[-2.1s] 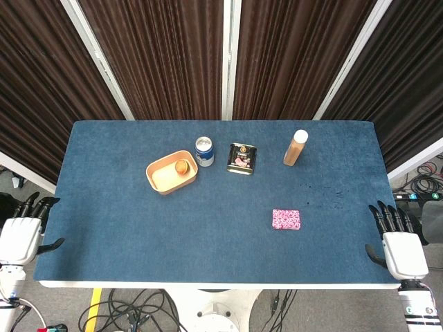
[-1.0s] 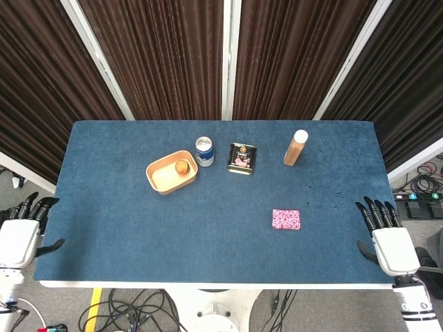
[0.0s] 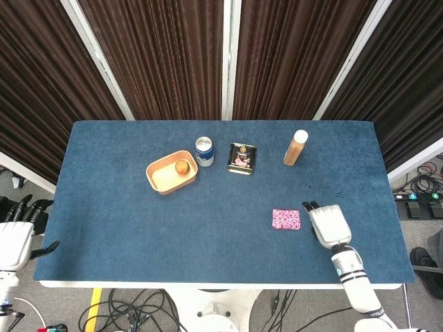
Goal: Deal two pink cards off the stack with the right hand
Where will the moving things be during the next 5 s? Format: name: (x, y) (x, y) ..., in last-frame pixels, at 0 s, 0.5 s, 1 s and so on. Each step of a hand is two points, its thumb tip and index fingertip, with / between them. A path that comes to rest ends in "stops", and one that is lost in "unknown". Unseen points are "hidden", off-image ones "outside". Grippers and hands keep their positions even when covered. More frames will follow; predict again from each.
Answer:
left robot hand: (60, 242)/(54, 201) (60, 244)/(55, 203) (61, 245)/(56, 204) (62, 246)/(58, 205) (63, 247)/(58, 205) (63, 248)/(58, 206) stops
right robot hand: (312, 228)/(302, 203) (299, 228)/(288, 204) (294, 227)/(283, 203) (291, 228)/(280, 204) (288, 228)/(277, 205) (288, 228)/(277, 206) (288, 228)/(277, 206) (288, 228)/(278, 206) (288, 228)/(278, 206) (288, 227)/(278, 205) (285, 224)/(274, 202)

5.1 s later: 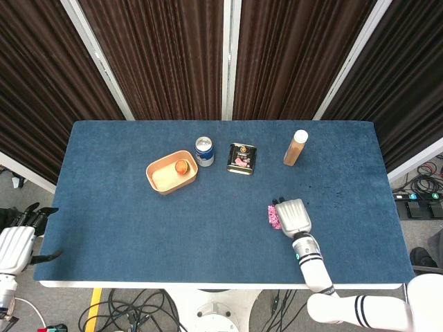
pink patterned card: (282, 214) (256, 216) (246, 218) stops
left robot hand: (62, 251)/(59, 209) (59, 250)/(54, 208) (56, 250)/(51, 208) (56, 251)/(51, 209) (59, 253)/(55, 211) (61, 255)/(58, 213) (62, 256)/(60, 214) (63, 256)/(61, 215) (64, 256)/(62, 215) stops
right robot hand: (284, 223)/(273, 201) (258, 224)/(246, 203) (247, 227)/(235, 206) (250, 225)/(237, 202) (271, 225)/(258, 201) (286, 228)/(273, 204) (288, 228)/(277, 205) stops

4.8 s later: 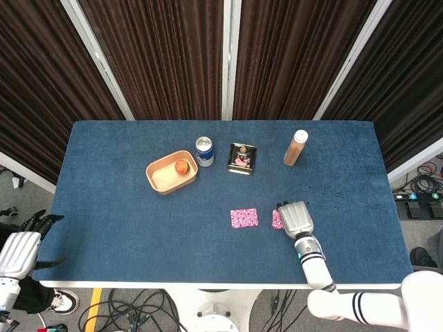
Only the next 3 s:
pink patterned card: (286, 219) (285, 216) (280, 202) (272, 194) (267, 194) stops
left robot hand: (65, 258)/(64, 216) (65, 258)/(64, 216) (63, 258)/(62, 217) (61, 259)/(59, 218) (59, 259)/(57, 218) (59, 258)/(56, 216) (58, 251)/(55, 210)
right robot hand: (288, 228)/(277, 205) (287, 225)/(277, 203) (282, 211)/(272, 190) (273, 203)/(263, 182) (270, 202)/(259, 180) (281, 204)/(268, 177) (321, 216)/(309, 181)

